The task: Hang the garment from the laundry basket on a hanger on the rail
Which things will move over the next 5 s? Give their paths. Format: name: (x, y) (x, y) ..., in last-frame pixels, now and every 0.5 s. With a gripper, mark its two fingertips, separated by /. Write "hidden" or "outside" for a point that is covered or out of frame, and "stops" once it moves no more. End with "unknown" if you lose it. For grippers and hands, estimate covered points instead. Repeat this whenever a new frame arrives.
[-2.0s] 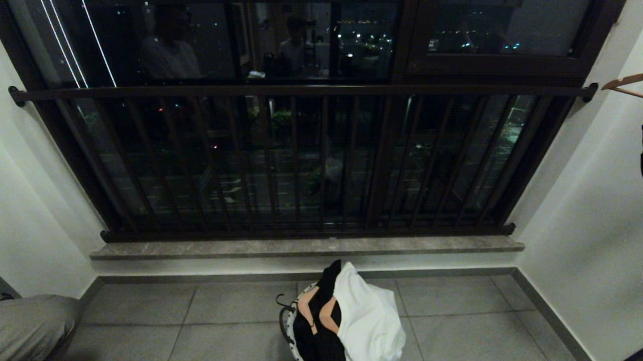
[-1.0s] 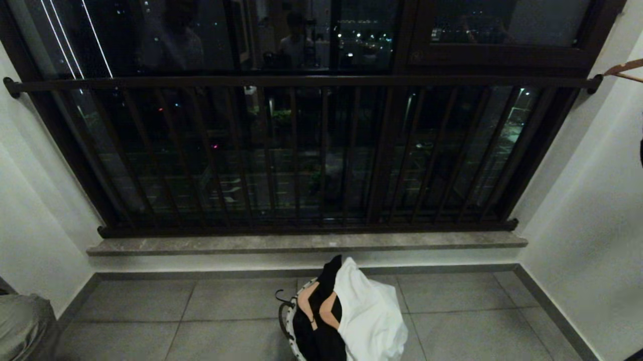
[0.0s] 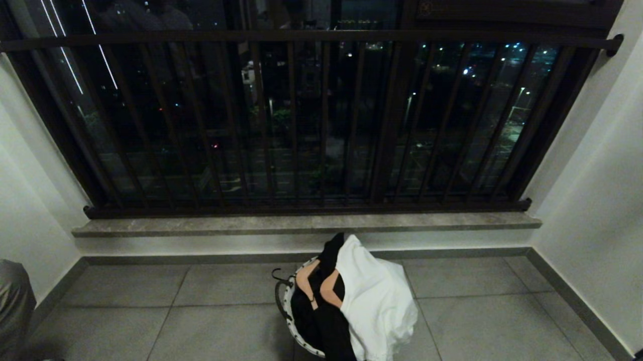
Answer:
white T-shirt on wooden hanger: (375, 297) (379, 287) (382, 278) (391, 276) (401, 278) (411, 280) (420, 285) (427, 292) (435, 294) (442, 286) (449, 279)

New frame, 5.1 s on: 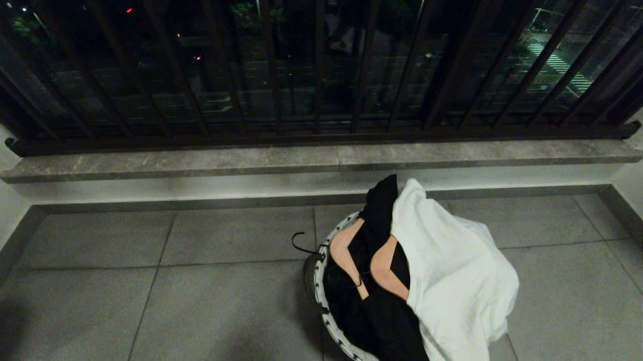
white T-shirt on wooden hanger: (451, 277) (458, 272) (465, 268) (465, 268) (465, 268) (465, 268) (465, 268) (465, 267) (468, 255) (481, 245) (532, 245)
robot's right gripper: outside outside outside (557, 296)/(558, 294) (457, 308)/(463, 278) (427, 285)/(442, 245) (417, 296)/(433, 250) (421, 282)/(426, 268) (425, 273)/(429, 262) (466, 221)/(474, 210) (613, 162)/(619, 154)

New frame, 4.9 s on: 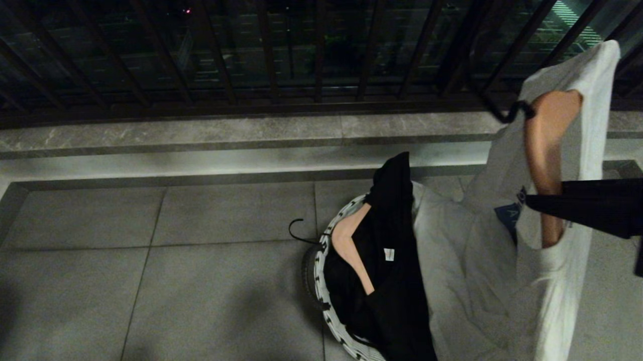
white T-shirt on wooden hanger: (522, 241) (559, 257) (573, 281) (573, 296) (571, 303) (566, 308) (565, 309) (565, 308) (563, 306) (560, 311) (556, 317)
robot's right gripper: (557, 174)/(566, 165) outside outside outside outside outside outside outside outside outside outside

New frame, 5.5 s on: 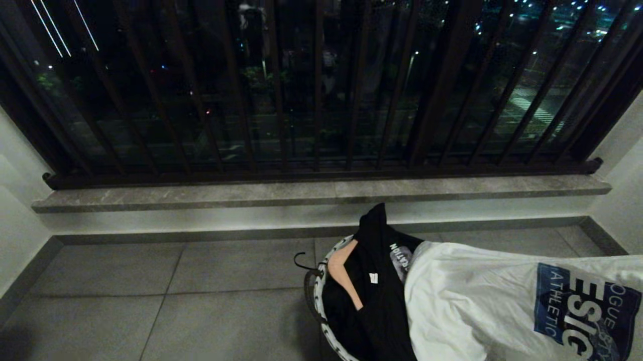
white T-shirt on wooden hanger: (553, 324) (558, 336) (558, 342) (558, 344) (559, 344) (559, 348) hidden hidden hidden hidden hidden

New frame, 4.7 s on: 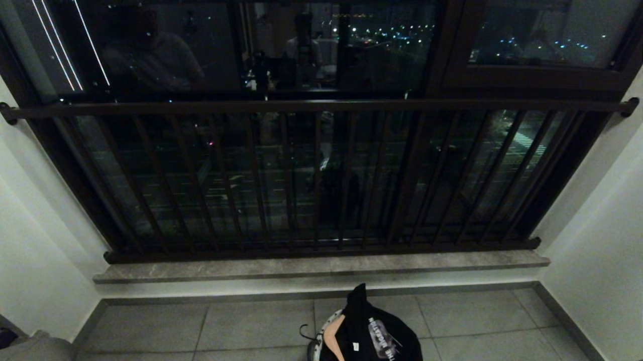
white T-shirt on wooden hanger: hidden hidden (633, 357) (635, 358) (635, 358) hidden hidden (608, 336) (551, 279) (501, 243) (465, 222)
robot's right gripper: outside outside outside outside outside outside outside outside outside (618, 143)/(593, 137) (552, 140)/(541, 134)

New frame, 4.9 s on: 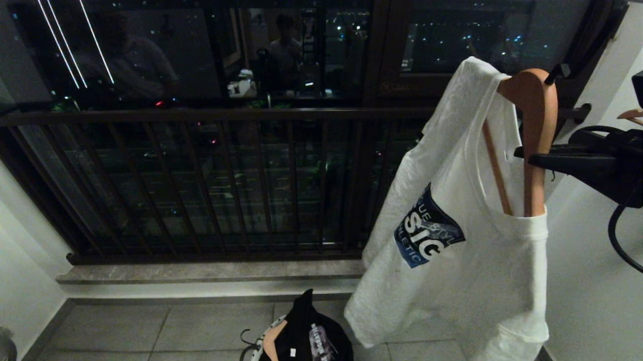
white T-shirt on wooden hanger: (464, 223) (468, 206) (463, 189) (459, 180) (459, 174) (452, 175) (457, 201) (464, 229) (472, 241) (463, 228) (464, 225)
robot's right gripper: (557, 141)/(545, 134) (544, 124)/(535, 119) (548, 97)/(540, 92) (543, 85)/(536, 81) (529, 86)/(523, 82) (519, 84)/(514, 81) (520, 88)/(508, 81) (545, 82)/(524, 68) (591, 73)/(562, 55) (640, 51)/(610, 36) outside

